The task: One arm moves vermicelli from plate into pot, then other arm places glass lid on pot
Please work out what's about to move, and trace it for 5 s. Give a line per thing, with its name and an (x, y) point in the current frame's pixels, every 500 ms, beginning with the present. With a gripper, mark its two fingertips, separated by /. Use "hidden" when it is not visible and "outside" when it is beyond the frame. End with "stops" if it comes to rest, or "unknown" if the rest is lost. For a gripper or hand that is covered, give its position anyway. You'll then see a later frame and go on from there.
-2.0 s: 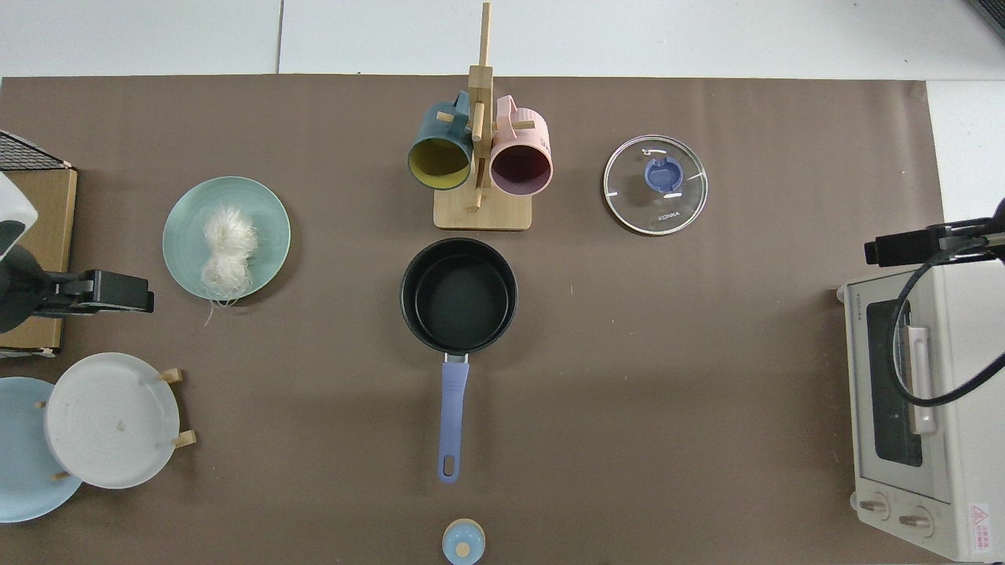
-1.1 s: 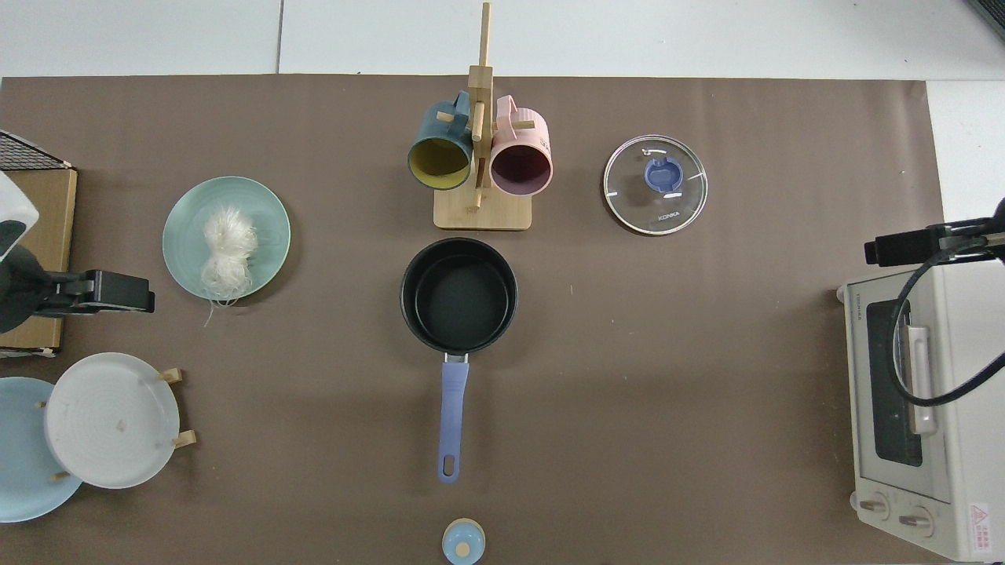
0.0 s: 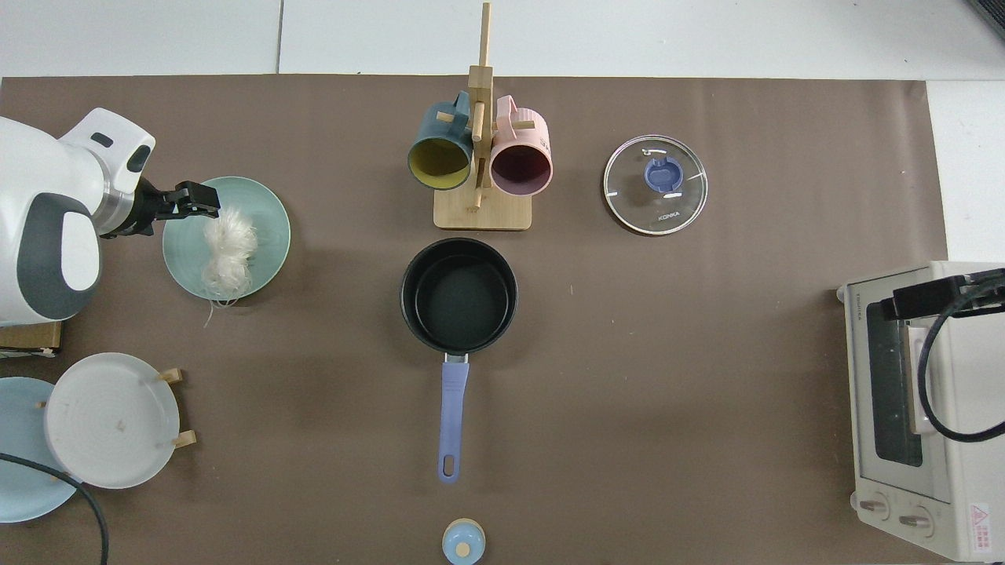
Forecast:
white vermicelli bundle: (229, 251) (229, 251) (229, 252) (229, 254) (194, 238) (272, 294) (418, 325) (463, 316) (464, 310) stops
glass lid with blue knob: (655, 185) (655, 185) (655, 185) (655, 185) (655, 185) (655, 185) (655, 185) (655, 185) (666, 172) (691, 211) (701, 247)
robot's left gripper: (212, 211)/(151, 227) (248, 228)/(192, 244) (265, 237)/(216, 250) (247, 239)/(222, 245) (224, 226)/(193, 232) (392, 301)/(362, 308) (466, 306)/(439, 312) (486, 298)/(462, 304) (481, 296)/(459, 301) (489, 289)/(434, 303) (368, 247)/(297, 259)
robot's right gripper: (974, 305)/(892, 312) (975, 301)/(892, 311) (898, 242)/(820, 254) (797, 184)/(730, 197) (720, 150)/(661, 162) (697, 152)/(643, 164) (692, 166)/(641, 177) (670, 172)/(642, 177) (678, 156)/(653, 161) (708, 179)/(681, 184) (710, 250)/(683, 255)

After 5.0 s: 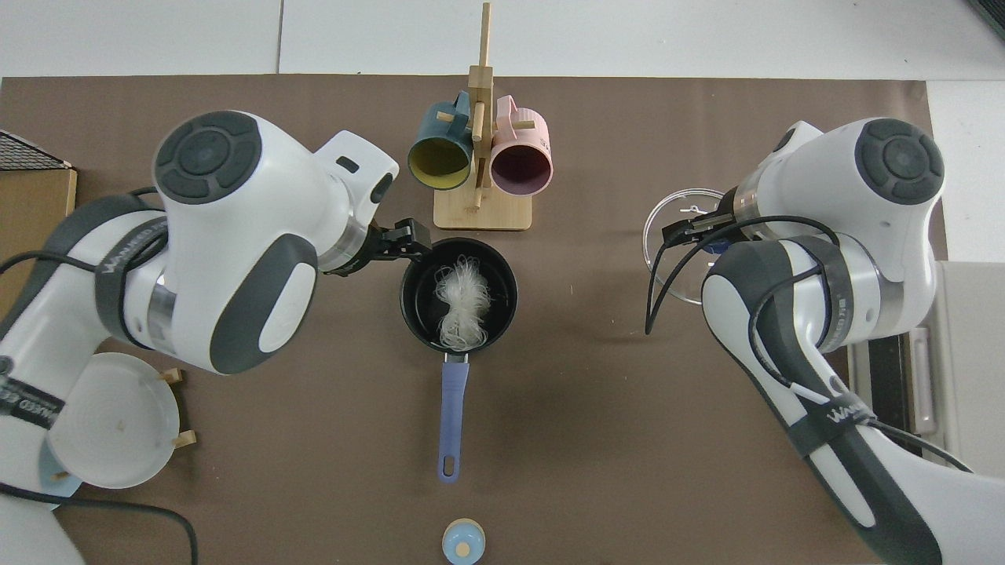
glass lid with blue knob: (702, 246) (665, 283) (572, 311) hidden hidden hidden (458, 297) stops
robot's left gripper: (373, 247)/(303, 259) (184, 260)/(102, 266) (155, 263)/(73, 268) stops
robot's right gripper: (711, 249)/(684, 253) (632, 283)/(603, 284) (549, 305)/(520, 302) (477, 314)/(448, 309) (473, 298)/(446, 294) (475, 291)/(449, 287) (471, 284)/(444, 280) (473, 278)/(447, 274) stops

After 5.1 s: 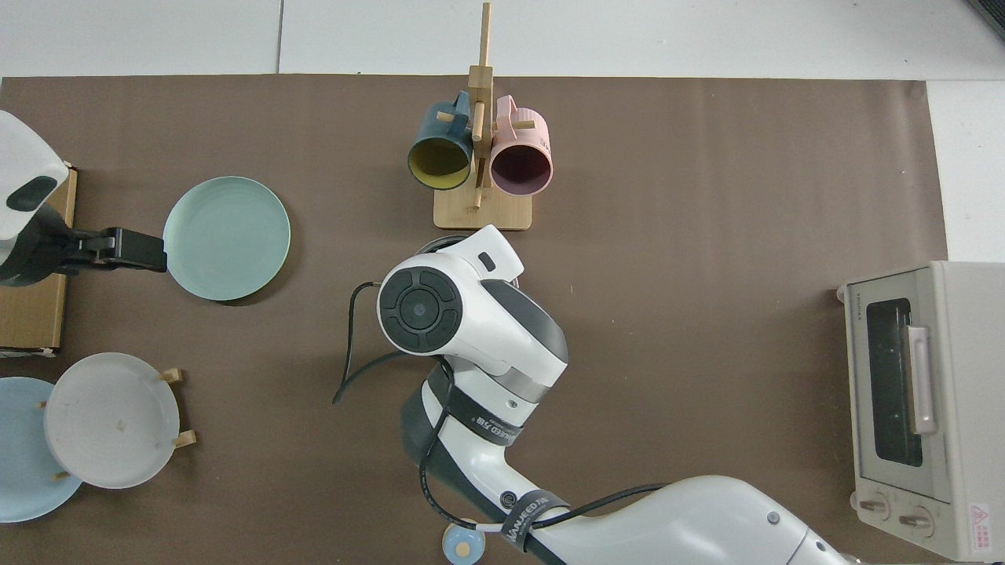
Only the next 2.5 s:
robot's right gripper: (482, 282)/(444, 275) (495, 280)/(433, 269) (547, 252)/(474, 242) (750, 196)/(673, 197) (923, 204)/(839, 206) outside/(932, 250)

